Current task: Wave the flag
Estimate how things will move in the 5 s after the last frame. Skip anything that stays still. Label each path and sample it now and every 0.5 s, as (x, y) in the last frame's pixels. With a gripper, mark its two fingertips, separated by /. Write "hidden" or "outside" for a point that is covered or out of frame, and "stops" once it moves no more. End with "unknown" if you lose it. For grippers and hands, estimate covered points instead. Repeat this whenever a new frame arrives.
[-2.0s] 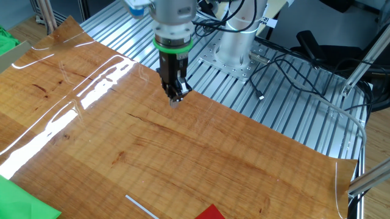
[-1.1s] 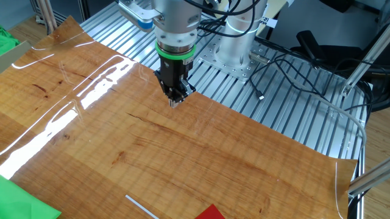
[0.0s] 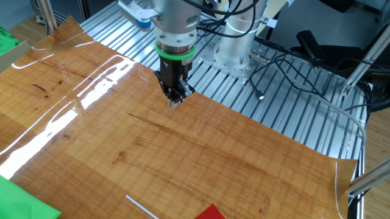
gripper: (174, 105)/(174, 105) (174, 107)/(174, 107) (174, 122)/(174, 122) (177, 118)/(177, 118) (180, 91)/(180, 91) (182, 80)/(182, 80) (179, 105)/(179, 105) (176, 121)/(176, 121) stops

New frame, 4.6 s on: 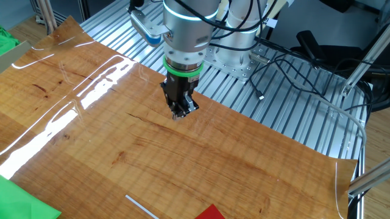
gripper: (176, 118)/(176, 118) (176, 119)/(176, 119) (177, 132)/(177, 132) (175, 158)/(175, 158) (170, 178)/(170, 178) (170, 176)/(170, 176) (169, 177)/(169, 177) (169, 176)/(169, 176) (169, 180)/(169, 180) (167, 190)/(167, 190) (164, 195)/(164, 195)

